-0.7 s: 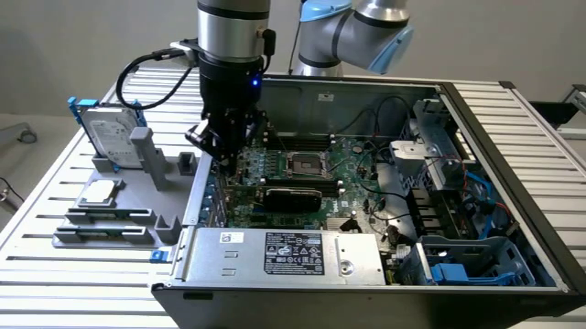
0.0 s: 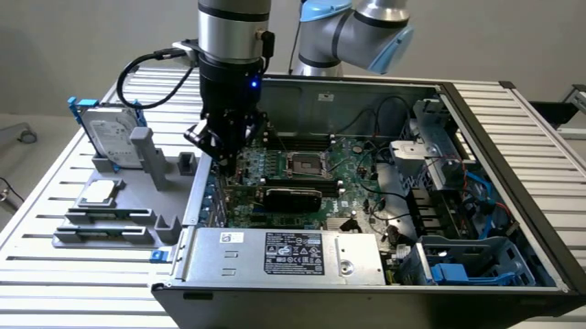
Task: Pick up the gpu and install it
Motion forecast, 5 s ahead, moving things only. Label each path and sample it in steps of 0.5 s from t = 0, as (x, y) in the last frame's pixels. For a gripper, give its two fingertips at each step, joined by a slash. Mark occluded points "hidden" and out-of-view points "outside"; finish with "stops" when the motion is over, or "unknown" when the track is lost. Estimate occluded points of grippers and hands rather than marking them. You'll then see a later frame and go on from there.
gripper: (227, 173)/(227, 173) (227, 173)/(227, 173) (227, 173)/(227, 174) (227, 174)/(227, 174) (227, 174)/(227, 174) (227, 173)/(227, 173) (229, 169)/(229, 170) (234, 167)/(234, 167) (241, 164)/(241, 164) (247, 161)/(247, 161) (252, 157)/(251, 157)

